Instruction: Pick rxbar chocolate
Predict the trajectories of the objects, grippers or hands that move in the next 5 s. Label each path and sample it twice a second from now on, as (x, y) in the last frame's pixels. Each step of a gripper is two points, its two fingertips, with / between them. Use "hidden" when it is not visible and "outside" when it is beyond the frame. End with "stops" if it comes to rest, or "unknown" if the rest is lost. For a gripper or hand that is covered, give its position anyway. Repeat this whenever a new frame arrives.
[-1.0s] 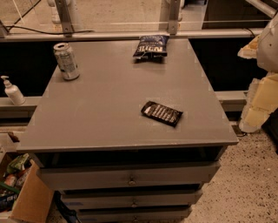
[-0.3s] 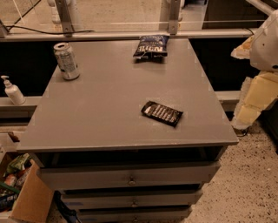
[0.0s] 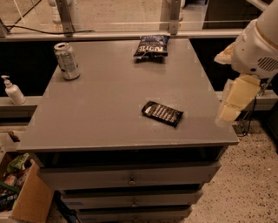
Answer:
black rxbar chocolate bar: (162, 114) (162, 114) (162, 114) (162, 114) (162, 114) (162, 114) (162, 114) (162, 113) (162, 111) (162, 107) (162, 106)
robot gripper: (222, 124)/(216, 59) (201, 128)/(193, 69) (187, 134)/(176, 78) (185, 134)/(175, 78) (180, 133)/(172, 79) (175, 132)/(168, 81) (171, 133)/(165, 85) (167, 129)/(163, 94) (164, 118)/(162, 102) (164, 114)/(163, 100) (164, 113)/(163, 98)

